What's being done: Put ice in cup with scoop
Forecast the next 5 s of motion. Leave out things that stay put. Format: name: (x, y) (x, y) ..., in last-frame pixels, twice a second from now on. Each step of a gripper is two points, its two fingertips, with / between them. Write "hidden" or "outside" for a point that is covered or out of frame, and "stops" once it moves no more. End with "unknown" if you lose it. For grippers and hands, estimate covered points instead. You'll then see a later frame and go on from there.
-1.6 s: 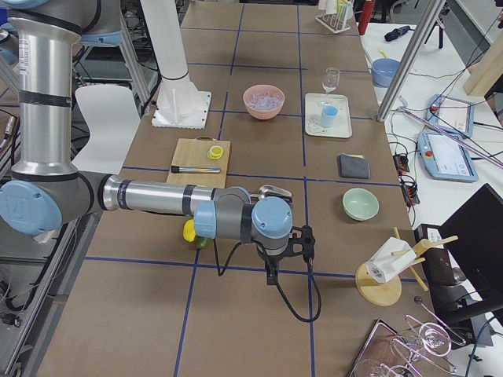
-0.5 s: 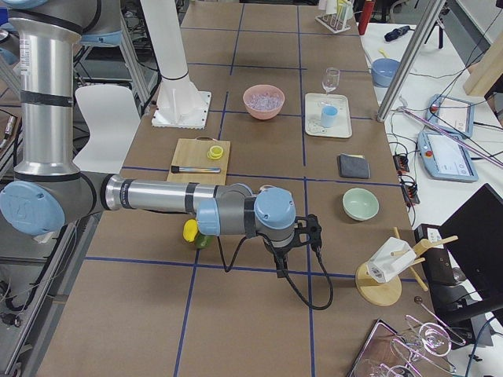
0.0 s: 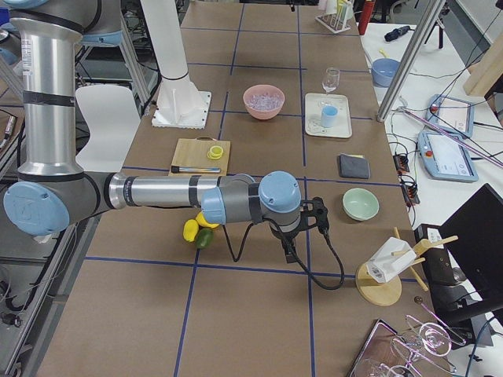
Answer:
metal scoop: hidden hidden hidden hidden (270, 196) (270, 196) (270, 196) (270, 193) (276, 179) (286, 160) (295, 143)
robot's left gripper: (302, 7)/(293, 13) (295, 33)/(282, 39) (293, 45)/(279, 50) (295, 51)/(280, 56) stops
robot's right gripper: (285, 226)/(291, 255) (284, 219)/(289, 247) (283, 201)/(285, 226) (276, 177)/(276, 199) (264, 172)/(263, 191) (254, 182)/(252, 200) (250, 187)/(248, 204) (248, 193)/(248, 197) (255, 177)/(255, 181) (264, 159)/(265, 163) (274, 150)/(276, 154)

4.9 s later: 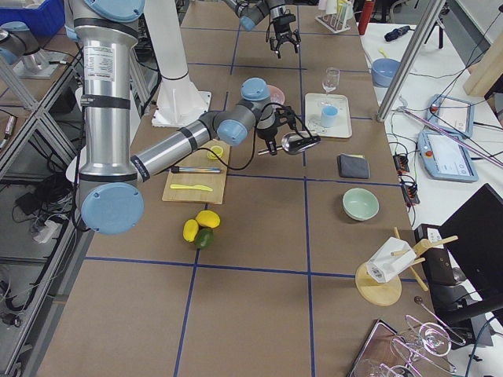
metal scoop: (295, 144) (300, 135) (305, 127) (303, 123) (297, 120) (288, 121) (281, 120) (277, 114) (276, 107) (273, 103) (269, 99)
robot's left gripper: (296, 54)/(280, 59) (296, 53)/(280, 58) (296, 53)/(280, 58) (296, 53)/(280, 58) (295, 55)/(279, 59) (291, 59)/(275, 63) (286, 65)/(270, 68) (275, 76)/(259, 77) (269, 85)/(253, 84) (273, 91)/(257, 90) (274, 91)/(257, 90)
robot's right gripper: (273, 150)/(275, 154) (279, 152)/(281, 156) (287, 139)/(290, 142) (288, 132)/(291, 134) (284, 131)/(288, 133) (275, 129)/(280, 130) (271, 127)/(276, 127) (270, 119)/(274, 119) (269, 114)/(274, 114) (265, 113)/(270, 113) (262, 108)/(267, 108)

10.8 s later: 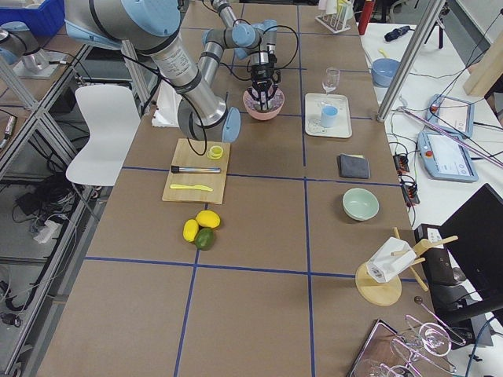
metal scoop: (264, 103) (264, 104) (265, 106) (265, 108) (266, 110) (266, 107) (267, 104) (273, 101) (280, 97) (288, 94) (295, 95)
robot's left gripper: (273, 92)/(257, 91) (273, 92)/(257, 91) (273, 91)/(257, 90) (274, 91)/(257, 90) (274, 90)/(258, 90) (274, 90)/(258, 90) (274, 90)/(258, 89) (274, 90)/(258, 89) (274, 90)/(257, 89) (276, 88)/(259, 88) (287, 77)/(271, 78)
robot's right gripper: (262, 111)/(267, 110) (263, 113)/(267, 113) (262, 119)/(266, 119) (263, 124)/(267, 123) (264, 123)/(268, 123) (264, 120)/(268, 120) (264, 117)/(269, 118) (265, 116)/(269, 116) (272, 111)/(276, 111) (278, 105)/(283, 106) (282, 102)/(286, 103)

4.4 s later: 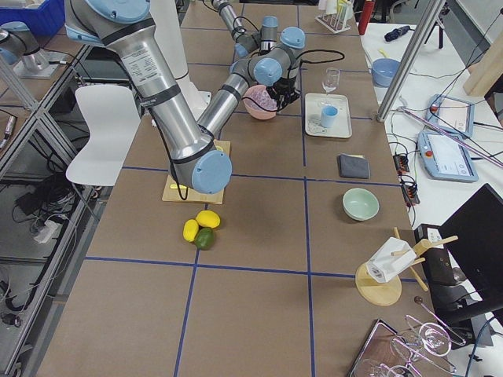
metal scoop: (286, 94) (293, 95) (301, 96) (308, 97) (313, 99) (317, 102) (319, 106) (321, 110) (320, 109) (320, 108) (323, 106)
robot's left gripper: (275, 89)/(258, 88) (284, 81)/(268, 81) (303, 60)/(288, 64) (312, 46)/(300, 51) (314, 40)/(303, 45) (311, 35)/(302, 41) (311, 31)/(303, 37) stops
robot's right gripper: (278, 106)/(282, 107) (281, 102)/(285, 104) (284, 105)/(289, 107) (290, 109)/(294, 112) (295, 110)/(298, 113) (299, 111)/(302, 114) (303, 112)/(306, 115) (306, 114)/(309, 116) (305, 115)/(309, 117) (307, 111)/(310, 112) (311, 109)/(315, 110)

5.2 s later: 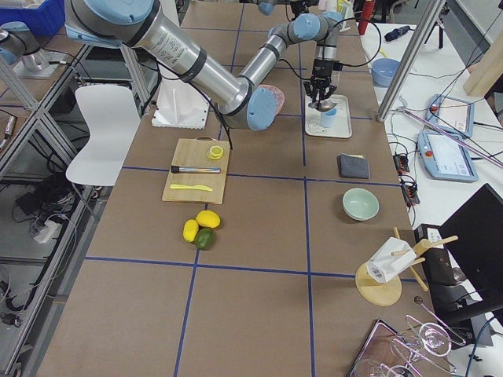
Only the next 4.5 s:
metal scoop: (324, 105) (324, 107) (324, 109) (321, 116) (310, 134) (299, 153) (287, 175) (275, 197) (272, 200) (271, 199)
robot's left gripper: (307, 30)/(300, 37) (307, 30)/(300, 36) (307, 30)/(300, 36) (308, 27)/(300, 34) (303, 19)/(296, 25) (301, 14)/(295, 20) (298, 9)/(294, 16) (300, 1)/(294, 9) outside/(296, 5) outside/(297, 4)
robot's right gripper: (313, 109)/(317, 110) (315, 110)/(320, 111) (315, 111)/(320, 111) (311, 118)/(315, 118) (298, 137)/(303, 139) (279, 161)/(283, 163) (266, 184)/(270, 188) (254, 200)/(257, 204) (252, 199)/(252, 203) (249, 195)/(249, 199)

